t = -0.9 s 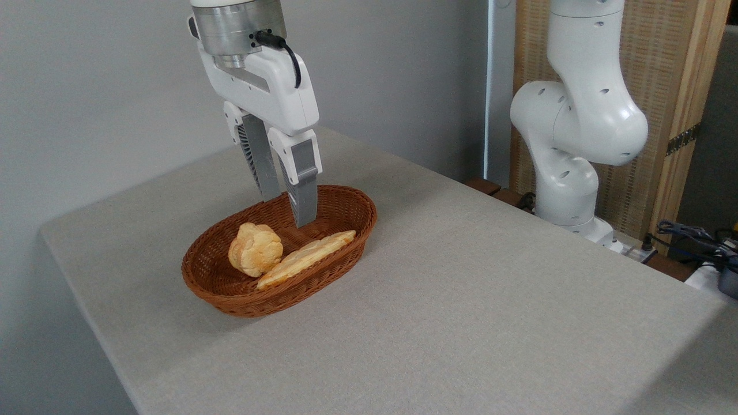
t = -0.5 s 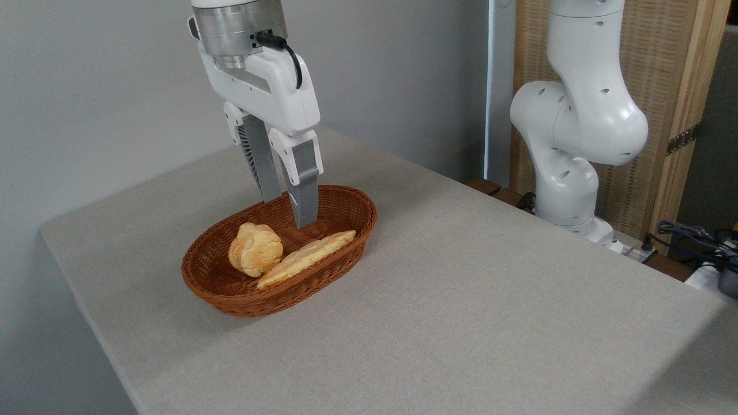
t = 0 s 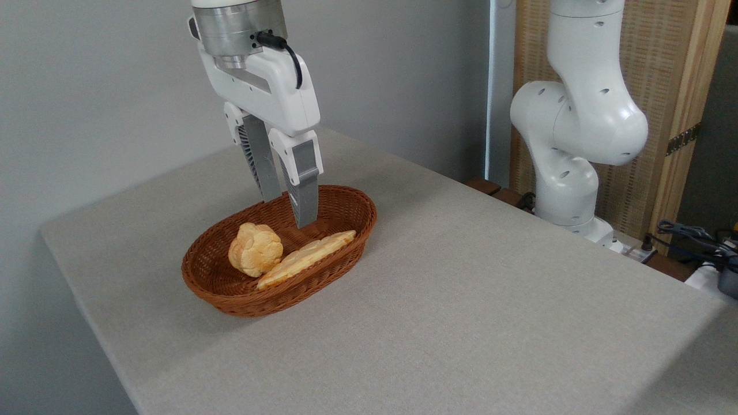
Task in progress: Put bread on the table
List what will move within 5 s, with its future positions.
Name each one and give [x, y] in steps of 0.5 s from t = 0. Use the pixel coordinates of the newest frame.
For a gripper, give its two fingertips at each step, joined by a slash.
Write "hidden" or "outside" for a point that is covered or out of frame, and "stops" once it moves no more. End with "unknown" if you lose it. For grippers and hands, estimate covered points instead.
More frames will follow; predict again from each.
round knotted bread roll: [255, 249] [255, 249] [255, 249] [255, 249] [255, 250] [260, 251] [269, 251] [277, 252] [320, 312] [366, 384] [366, 384]
robot gripper: [271, 201]/[306, 226] [262, 199]/[289, 225] [257, 213]/[277, 239] [251, 228]/[267, 255] [253, 240]/[262, 261] [259, 244]/[267, 260] [266, 244]/[275, 259] [273, 243]/[283, 258] [283, 247]/[304, 272] [289, 247]/[321, 281] [279, 229]/[317, 258]

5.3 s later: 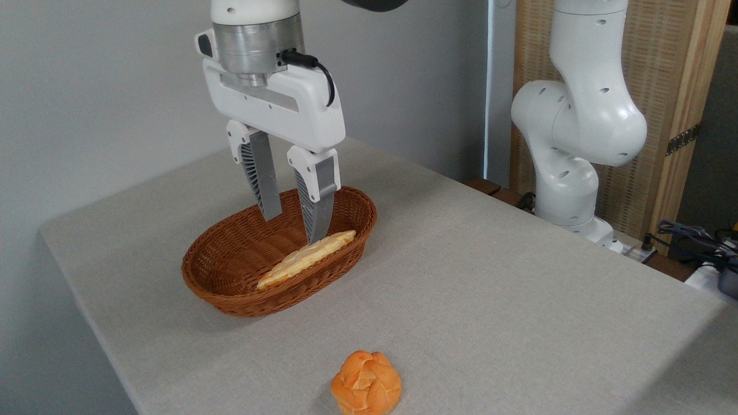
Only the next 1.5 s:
robot gripper: [272, 219]/[315, 243] [277, 211]/[317, 236] [281, 204]/[319, 228] [286, 196]/[322, 220]

